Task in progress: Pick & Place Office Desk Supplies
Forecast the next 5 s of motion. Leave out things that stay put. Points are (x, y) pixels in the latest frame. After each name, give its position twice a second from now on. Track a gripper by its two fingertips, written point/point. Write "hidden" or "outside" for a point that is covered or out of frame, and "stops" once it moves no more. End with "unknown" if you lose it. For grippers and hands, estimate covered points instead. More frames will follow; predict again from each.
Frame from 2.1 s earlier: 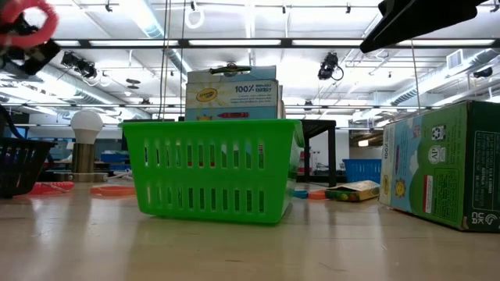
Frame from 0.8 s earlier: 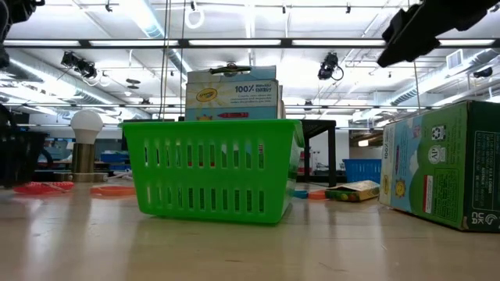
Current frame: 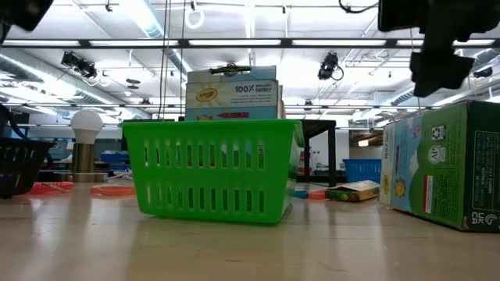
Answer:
large blue-green Crayola box: (445, 165) (445, 165) (445, 165) (445, 165) (448, 165) (446, 161) (409, 112) (354, 35) (262, 20) (212, 68) (210, 102)
robot's right gripper: (431, 49)/(420, 95) (423, 48)/(447, 99) (431, 78)/(464, 110) (405, 103)/(445, 132) (417, 145)/(454, 165) (415, 141)/(425, 151) (427, 97)/(427, 114) outside/(360, 10) (265, 5)/(264, 21) (211, 46)/(216, 56) (231, 71)/(237, 80)

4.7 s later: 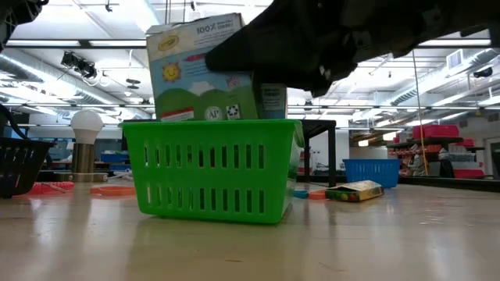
green plastic basket: (213, 169) (219, 170) (225, 170) (230, 170) (230, 170) (230, 170) (230, 170) (230, 170) (233, 170) (246, 171) (248, 171)
large blue-green Crayola box: (206, 90) (212, 110) (217, 131) (247, 143) (247, 139) (245, 138) (246, 142) (248, 145) (250, 148) (256, 145) (255, 140)
large blue-green Crayola box: (238, 138) (244, 139) (249, 140) (255, 140) hidden hidden hidden hidden hidden hidden hidden
robot's right gripper: (218, 62)/(224, 70) (234, 80)/(239, 88) (230, 81)/(242, 99) (239, 71)/(253, 80) outside/(233, 6) (238, 23)/(238, 23) (259, 102)/(259, 102) (252, 140)/(252, 140) (254, 139)/(254, 139) (261, 132)/(261, 132) (241, 108)/(241, 108)

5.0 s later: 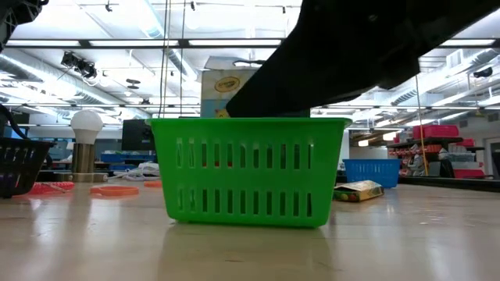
robot's left gripper: outside outside outside outside outside (109, 9)/(106, 2) (130, 23)/(132, 18) (137, 29)/(140, 23) (137, 31)/(139, 25) (136, 34)/(137, 29) (135, 36)/(135, 32)
robot's right gripper: (241, 108)/(241, 108) outside (365, 87)/(361, 87) (418, 145)/(389, 134) (397, 150)/(366, 143) (377, 143)/(349, 137) (458, 178)/(422, 167) (439, 154)/(401, 143) (369, 111)/(345, 113) (370, 134)/(364, 134) (385, 168)/(356, 162)

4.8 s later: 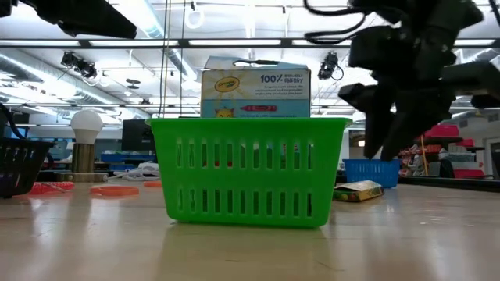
small yellow crayon box: (355, 191) (358, 192) (362, 192) (369, 192) (389, 193) (410, 193) (424, 194) (430, 194) (434, 194) (430, 194) (427, 193)
robot's right gripper: (384, 159)/(368, 156) (387, 172)/(353, 167) (382, 185)/(347, 179) (409, 198)/(370, 191) (445, 188)/(406, 179) (384, 145)/(370, 146) (363, 162)/(363, 163) (386, 195)/(386, 195) (446, 212)/(446, 212) (481, 219)/(481, 219) (483, 210)/(483, 210)

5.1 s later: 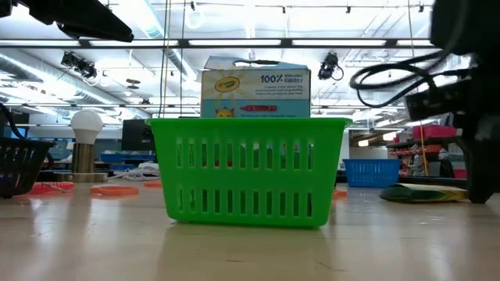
small yellow crayon box: (426, 193) (425, 193) (425, 194) (425, 194) (425, 194) (425, 194) (423, 190) (422, 190) (422, 163) (424, 96) (425, 30)
robot's right gripper: (480, 204)/(480, 204) (454, 153)/(446, 151) (458, 166)/(419, 160) (457, 180)/(415, 172) (448, 189)/(405, 180) (453, 208)/(408, 197) (434, 203)/(422, 199) (438, 204)/(426, 200) (446, 192)/(433, 189) (431, 121)/(418, 122) outside/(391, 3)

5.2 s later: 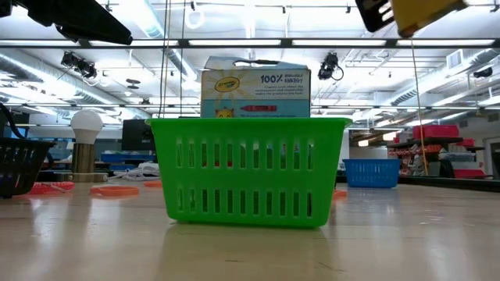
green plastic basket: (248, 171) (248, 171) (248, 171) (248, 171) (248, 171) (248, 171) (245, 171) (228, 170) (218, 170) (208, 170) (192, 169)
large blue-green Crayola box: (255, 140) (255, 140) (255, 140) (256, 140) (255, 140) (251, 140) (248, 140) (234, 140) (226, 141) (219, 142) (205, 144)
small yellow crayon box: (426, 3) (369, 0) (310, 31) (293, 46) (309, 51) (312, 56) (307, 57) (281, 58) (269, 58) (258, 59) (228, 66)
robot's right gripper: outside outside outside/(286, 6) (303, 34)/(285, 41) (339, 21)/(316, 29) (338, 28)/(315, 32) (327, 38)/(306, 39) (306, 69)/(286, 69) (307, 83)/(287, 84) (287, 85)/(270, 87) (261, 78)/(234, 87)

